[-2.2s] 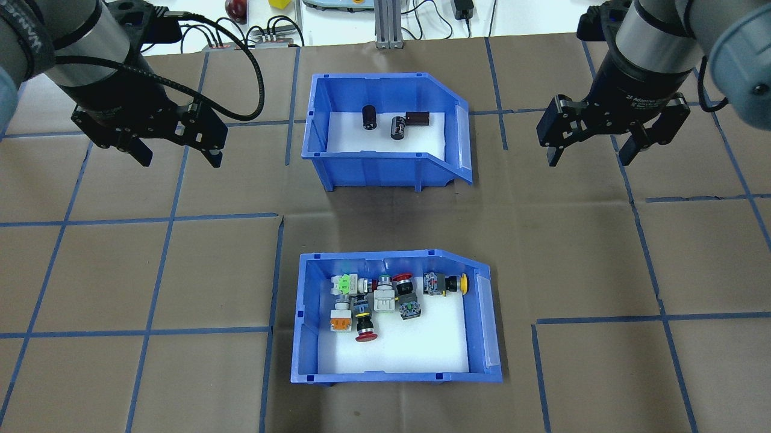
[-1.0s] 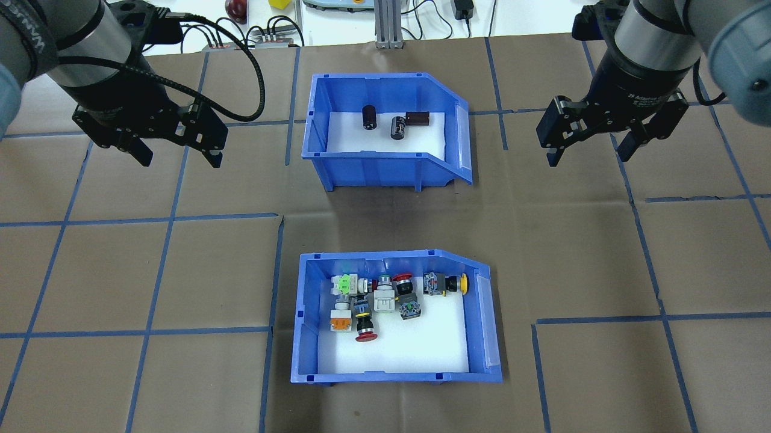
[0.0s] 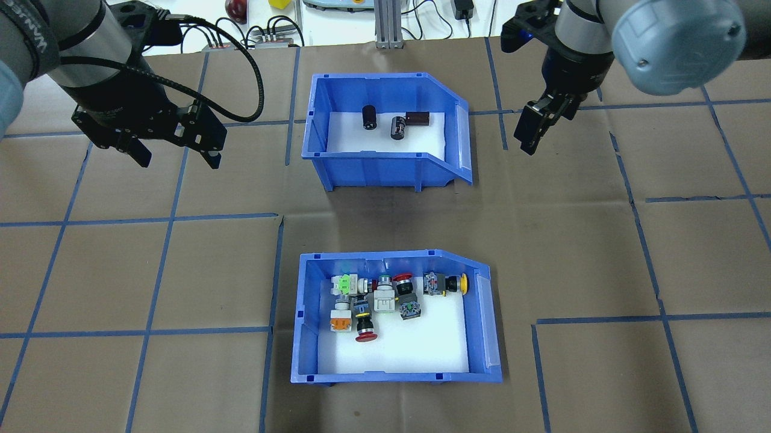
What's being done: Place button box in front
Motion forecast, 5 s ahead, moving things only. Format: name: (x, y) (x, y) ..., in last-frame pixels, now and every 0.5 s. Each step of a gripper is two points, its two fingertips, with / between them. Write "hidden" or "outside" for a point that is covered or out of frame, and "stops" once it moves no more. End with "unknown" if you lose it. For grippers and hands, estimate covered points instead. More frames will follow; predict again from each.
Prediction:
blue bin with black capacitors: (387, 131) (387, 131) (387, 131) (387, 131) (387, 131) (387, 131) (387, 126) (419, 89) (469, 71) (601, 67) (641, 89)
blue bin with push buttons: (396, 318) (396, 318) (396, 318) (396, 318) (396, 318) (396, 318) (396, 318) (396, 318) (397, 317) (403, 298) (388, 236)
left gripper: (146, 164)/(216, 166) (150, 158)/(219, 160) (161, 191)/(229, 179) (169, 284)/(235, 240) (207, 344)/(248, 280) (311, 379)/(327, 313) (342, 392)/(349, 329) (346, 398)/(352, 342) (349, 391)/(353, 358) (356, 364)/(360, 342) (340, 302)/(345, 282)
right gripper: (528, 152)/(566, 117) (447, 134)/(457, 89) (396, 144)/(397, 98) (364, 165)/(360, 115) (365, 176)/(362, 127) (368, 176)/(365, 135) (371, 161)/(369, 139) (406, 125)/(404, 106) (463, 104)/(459, 85) (614, 92)/(609, 73) (663, 123)/(659, 103)

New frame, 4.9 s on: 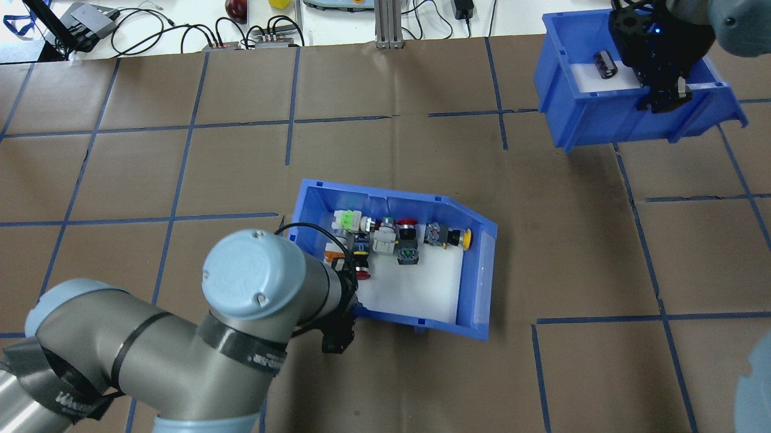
blue bin with black capacitors: (637, 78) (655, 134) (651, 140) (640, 155) (636, 162) (633, 179) (629, 205) (607, 225) (560, 235) (507, 245) (442, 258)
blue bin with push buttons: (392, 257) (377, 140) (390, 112) (398, 113) (397, 126) (395, 130) stops
left gripper: (342, 325)/(347, 304) (336, 197)/(338, 177) (355, 156)/(356, 138) (365, 147)/(365, 129) (365, 153)/(364, 132) (330, 161)/(344, 127) (273, 169)/(315, 123) (198, 164)/(267, 136) (162, 170)/(238, 161) (146, 186)/(220, 194) (139, 184)/(211, 192)
right gripper: (658, 109)/(653, 90) (686, 180)/(682, 160) (682, 188)/(678, 167) (672, 203)/(669, 182) (667, 210)/(664, 190) (662, 229)/(660, 208) (654, 258)/(653, 238) (627, 290)/(627, 268) (569, 307)/(569, 285) (501, 324)/(501, 303) (413, 334)/(413, 313)

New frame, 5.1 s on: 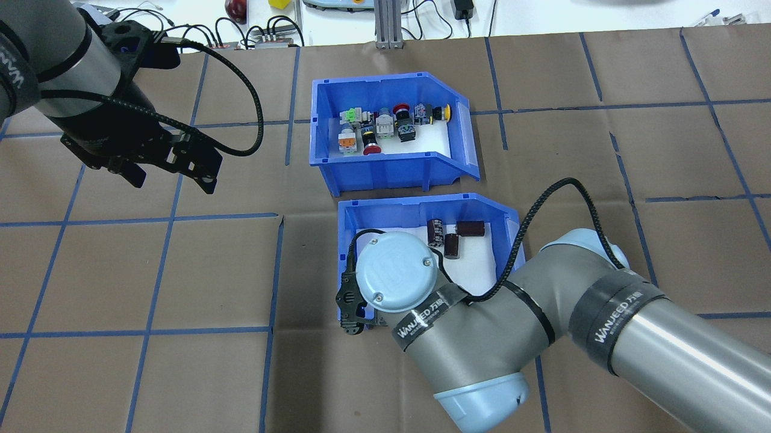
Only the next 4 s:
right gripper: (402, 336)/(402, 314) (399, 338)/(399, 316) (405, 337)/(404, 311) (417, 332)/(416, 284) (457, 306)/(464, 252) (497, 267)/(519, 220) (548, 201)/(609, 178) (553, 166)/(625, 165) (552, 160)/(624, 160)

